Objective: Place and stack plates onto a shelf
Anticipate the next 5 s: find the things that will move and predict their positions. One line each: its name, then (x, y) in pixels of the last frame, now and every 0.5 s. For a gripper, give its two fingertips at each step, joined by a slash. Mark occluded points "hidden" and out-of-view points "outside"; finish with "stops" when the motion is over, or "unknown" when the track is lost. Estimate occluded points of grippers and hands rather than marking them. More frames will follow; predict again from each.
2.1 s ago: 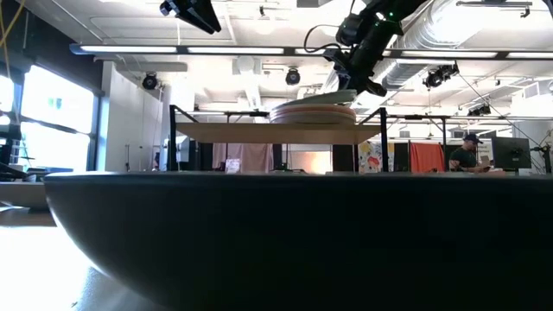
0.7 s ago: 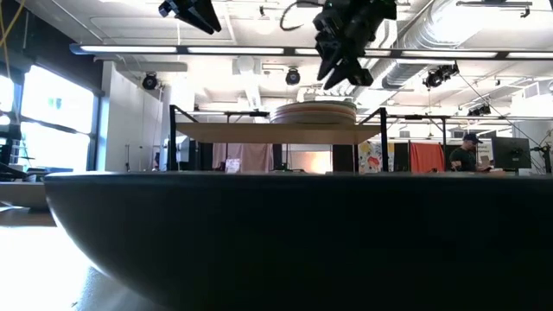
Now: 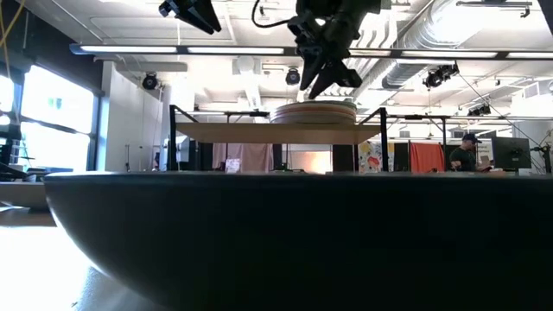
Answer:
cream plate: (57, 195) (57, 195) (57, 195) (57, 195) (57, 195) (57, 195) (57, 195) (57, 195) (56, 196) (59, 179) (106, 129)
robot's left gripper: (213, 33)/(219, 32) (213, 33)/(219, 32) (213, 36)/(219, 35) (179, 75)/(184, 71) (138, 111)/(143, 107) (113, 134)/(119, 128) (93, 167)/(97, 162) (65, 202)/(67, 202) (67, 203)/(68, 203) (69, 175)/(69, 175) (107, 82)/(107, 82)
robot's right gripper: (302, 91)/(308, 97) (314, 103)/(321, 108) (317, 95)/(324, 100) (309, 85)/(314, 90) (309, 83)/(315, 89) (304, 75)/(310, 81) stops

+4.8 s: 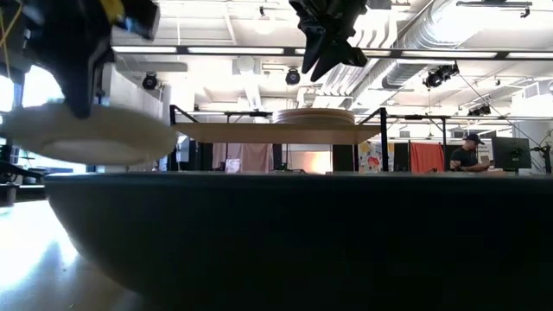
cream plate: (88, 135) (133, 120) (179, 105) (224, 90) (227, 112) (232, 115) stops
robot's left gripper: (86, 118)/(86, 118) (140, 53)/(140, 53) (176, 70)/(176, 70) (201, 89)/(201, 89) (204, 114)/(204, 114) (213, 117)/(213, 117) (218, 118)/(218, 118) (219, 117)/(218, 118) (219, 115)/(215, 118) (203, 101)/(201, 102) (170, 95)/(168, 93)
robot's right gripper: (304, 74)/(310, 80) (292, 69)/(298, 75) (292, 75)/(298, 80) (296, 79)/(302, 84) (298, 81)/(304, 85) (302, 83)/(307, 88) (302, 83)/(307, 88) (302, 84)/(308, 88) (302, 83)/(308, 88) (318, 79)/(324, 86) (349, 62)/(355, 70)

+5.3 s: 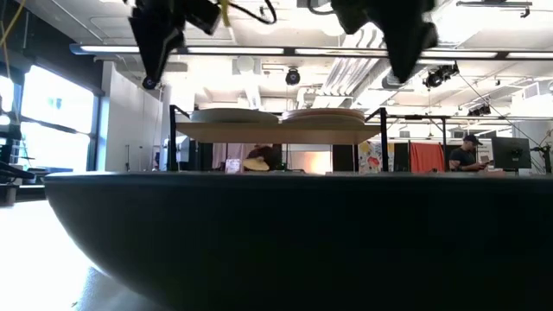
black plate with tape label: hidden hidden hidden hidden hidden hidden (476, 126) (412, 95) (348, 64) (309, 43) (296, 36)
robot's left gripper: (156, 83)/(153, 81) (125, 65)/(122, 63) (97, 66)/(92, 64) (97, 66)/(93, 64) (99, 66)/(95, 64) (103, 67)/(99, 65) (114, 75)/(116, 74) (154, 84)/(161, 79) (184, 83)/(194, 77) (212, 70)/(223, 62) (228, 72)/(240, 62)
robot's right gripper: (393, 76)/(398, 82) (466, 113)/(468, 117) (499, 157)/(502, 157) (503, 194)/(506, 192) (519, 213)/(521, 210) (511, 185)/(511, 185) (469, 90)/(469, 90) (424, 13)/(424, 13) (397, 18)/(397, 18) (372, 14)/(372, 14) (361, 20)/(361, 20)

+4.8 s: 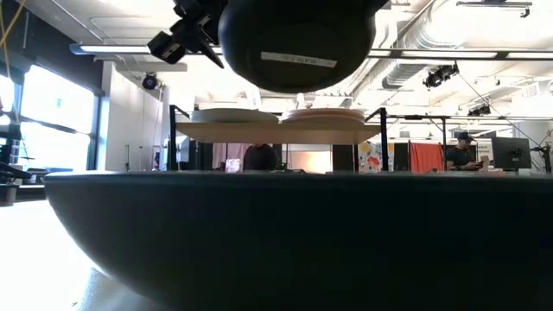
black plate with tape label: (296, 35) (296, 38) (298, 38) (298, 38) (285, 54) (264, 53) (235, 69) (225, 94) (234, 106) (236, 111) (236, 111)
robot's left gripper: (223, 69)/(234, 59) (231, 77)/(243, 68) (238, 77)/(238, 76) (239, 78)/(240, 78) (225, 86)/(225, 86) (218, 71)/(218, 71) (199, 76)/(199, 76) (188, 93)/(188, 93) (199, 108)/(199, 108) (198, 111)/(203, 110) (204, 96)/(209, 93)
robot's right gripper: (364, 16)/(364, 16) (359, 22)/(359, 22) (360, 23)/(360, 23) (360, 23)/(358, 24) (376, 24)/(359, 22) (368, 20)/(356, 21) (361, 29)/(354, 31) (349, 23)/(345, 27) (347, 22)/(343, 26) (349, 23)/(345, 27) (350, 18)/(344, 25)

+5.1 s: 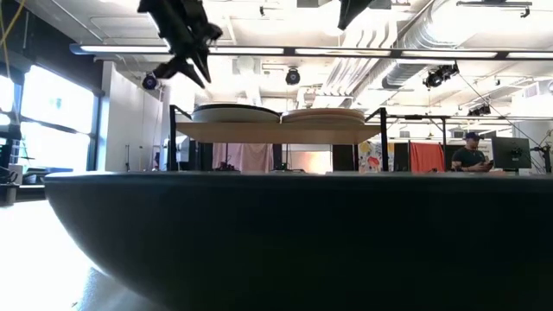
green plate: hidden hidden hidden hidden hidden hidden hidden hidden (247, 116) (239, 88) (232, 67)
robot's left gripper: (204, 88)/(209, 84) (197, 48)/(201, 42) (178, 40)/(182, 36) (178, 34)/(182, 29) (178, 37)/(182, 32) (178, 37)/(183, 32) (178, 38)/(183, 34) (178, 39)/(182, 35) (173, 42)/(177, 38) (163, 50)/(167, 47) (164, 56)/(168, 54)
robot's right gripper: (348, 20)/(341, 29) (353, 80)/(340, 88) (374, 120)/(358, 129) (376, 148)/(358, 154) (408, 188)/(387, 189) (362, 174)/(343, 174) (359, 203)/(345, 199) (357, 194)/(357, 194) (291, 90)/(291, 90) (264, 34)/(264, 34) (255, 55)/(255, 54)

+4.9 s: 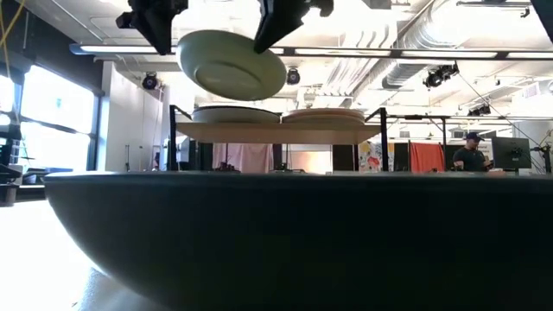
green plate: (232, 66) (235, 74) (230, 77) (233, 86) (235, 96) (235, 101) (235, 107) stops
robot's left gripper: (163, 55)/(167, 53) (167, 57)/(171, 55) (169, 56)/(173, 54) (175, 55)/(180, 53) (174, 55)/(179, 53) (174, 55)/(179, 53) (174, 55)/(179, 52) (178, 50)/(183, 47) (183, 37)/(187, 32) (186, 30)/(189, 23) (188, 45)/(195, 33)
robot's right gripper: (257, 52)/(257, 52) (258, 65)/(258, 65) (259, 71)/(259, 71) (261, 81)/(261, 81) (262, 91)/(262, 91) (262, 97)/(261, 97) (262, 97)/(260, 94) (265, 92)/(263, 89) (284, 57)/(283, 56) (310, 18)/(308, 20) outside

